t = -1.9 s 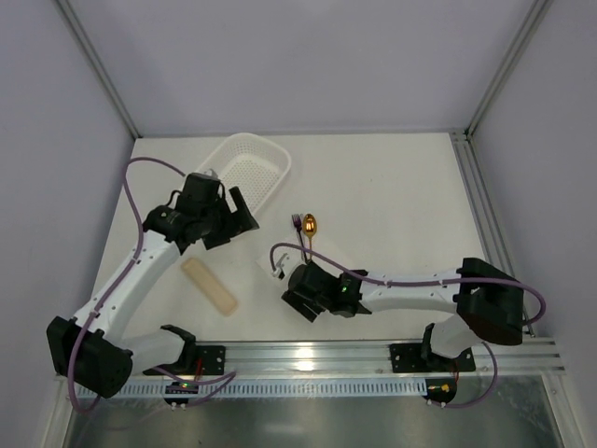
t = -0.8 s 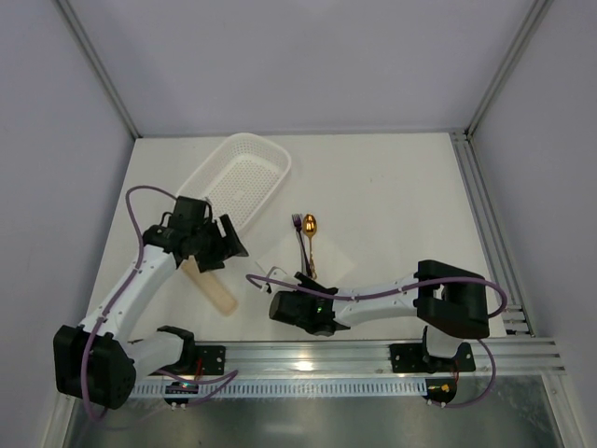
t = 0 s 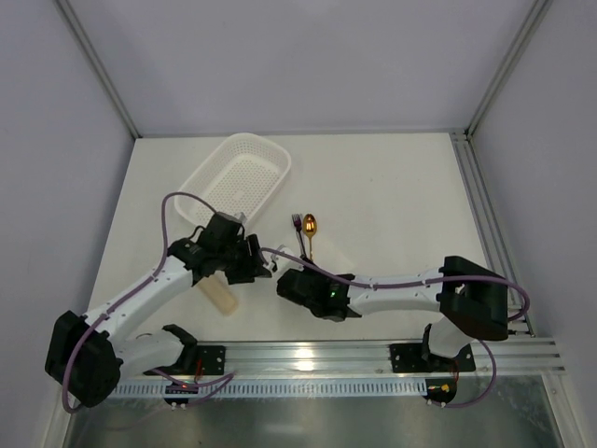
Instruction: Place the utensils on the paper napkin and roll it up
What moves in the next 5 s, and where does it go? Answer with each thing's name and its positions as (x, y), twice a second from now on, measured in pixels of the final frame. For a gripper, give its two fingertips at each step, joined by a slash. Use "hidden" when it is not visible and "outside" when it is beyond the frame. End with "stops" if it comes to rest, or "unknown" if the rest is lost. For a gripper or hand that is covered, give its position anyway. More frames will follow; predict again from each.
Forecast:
robot's left gripper: (254, 279)/(270, 274) (265, 284)/(278, 280) (272, 286)/(283, 283) (284, 287)/(292, 285) (293, 283)/(300, 281) (294, 281)/(301, 279) (297, 277)/(304, 275) (301, 275)/(307, 273) stops
robot's right gripper: (302, 284)/(313, 272) (310, 286)/(319, 277) (305, 280)/(310, 275) (308, 275)/(308, 275) (310, 273)/(310, 272) (308, 271)/(310, 270) (323, 263)/(337, 259) (327, 259)/(351, 265) (331, 261)/(354, 273) (327, 256)/(346, 273) (321, 256)/(340, 267)

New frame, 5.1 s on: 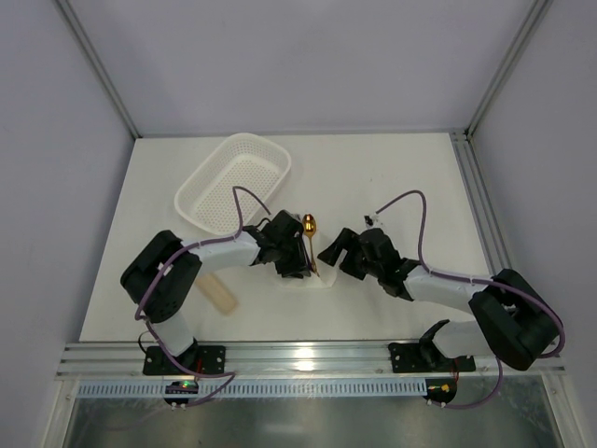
robot's right gripper: (320, 256)/(338, 265) (316, 258)/(333, 260) (321, 263)/(339, 265) (324, 262)/(337, 262) (328, 263)/(338, 262) (333, 259)/(333, 259) (334, 261)/(334, 261) (334, 261)/(334, 261) (327, 256)/(327, 256) (318, 260)/(319, 260) (306, 262)/(307, 262)

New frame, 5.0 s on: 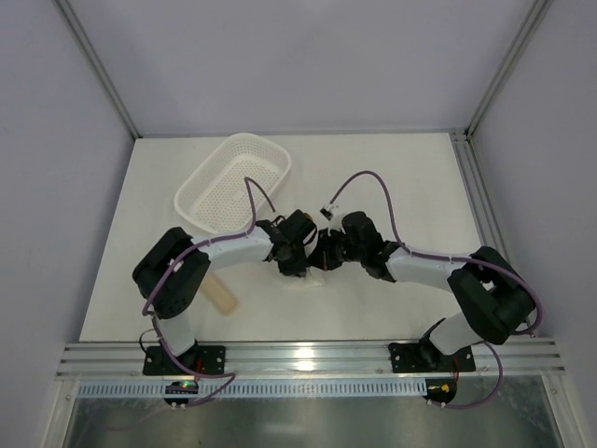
robot's left gripper: (301, 275)/(304, 274) (293, 274)/(300, 271) (291, 274)/(296, 272) (288, 282)/(289, 281) (286, 281)/(290, 279) (269, 268)/(286, 260) (281, 266)/(293, 260) (284, 267)/(291, 264) (289, 265)/(289, 265) stops
robot's right gripper: (306, 262)/(306, 262) (303, 261)/(303, 261) (303, 263)/(303, 263) (302, 262)/(302, 262) (295, 266)/(295, 266) (294, 271)/(297, 269) (294, 271)/(297, 269) (295, 271)/(298, 269) (298, 269)/(301, 267) (318, 247)/(322, 247) (311, 247)/(313, 247)

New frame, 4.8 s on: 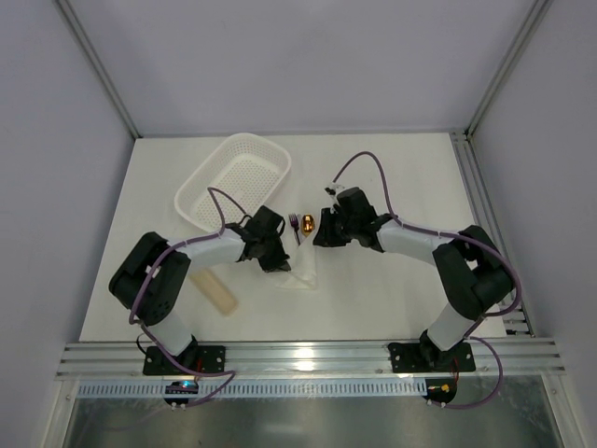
robot's left gripper: (289, 268)/(289, 268) (289, 268)/(289, 268) (288, 268)/(288, 268) (288, 269)/(288, 269) (289, 272)/(289, 272) (290, 274)/(290, 274) (291, 277)/(291, 277) (292, 278)/(292, 278) (292, 279)/(292, 279) (295, 278)/(295, 278) (298, 278)/(298, 278)
robot's right gripper: (315, 243)/(318, 242) (314, 275)/(315, 275) (312, 282)/(313, 282) (308, 279)/(309, 279) (309, 285)/(310, 285) (312, 289)/(313, 289) (302, 292)/(304, 292) (299, 249)/(299, 249) (291, 247)/(291, 247) (289, 244)/(289, 244) (292, 239)/(292, 239)

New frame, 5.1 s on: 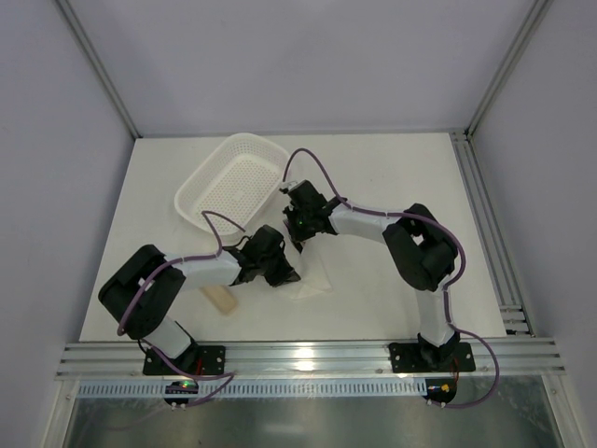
robot's right gripper: (293, 238)/(293, 238) (290, 239)/(290, 239) (286, 237)/(286, 237) (291, 234)/(291, 234) (298, 244)/(298, 244) (307, 268)/(307, 268) stops

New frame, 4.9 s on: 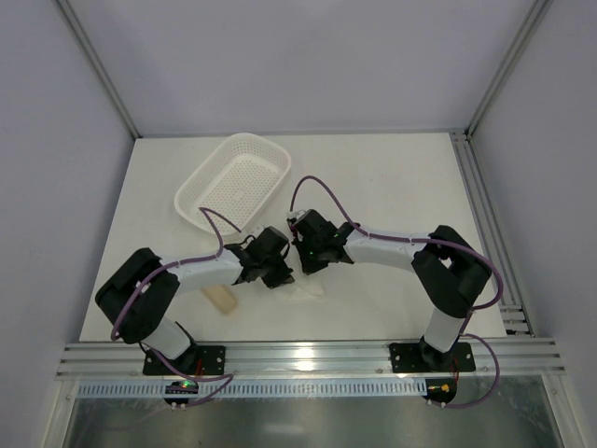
robot's left gripper: (291, 279)/(291, 279) (291, 280)/(291, 279) (287, 283)/(289, 281) (262, 284)/(279, 274) (265, 285)/(283, 276) (282, 291)/(299, 282) (275, 289)/(291, 280) (274, 283)/(288, 274) (258, 279)/(273, 270) (251, 280)/(267, 271) (267, 276)/(282, 267)

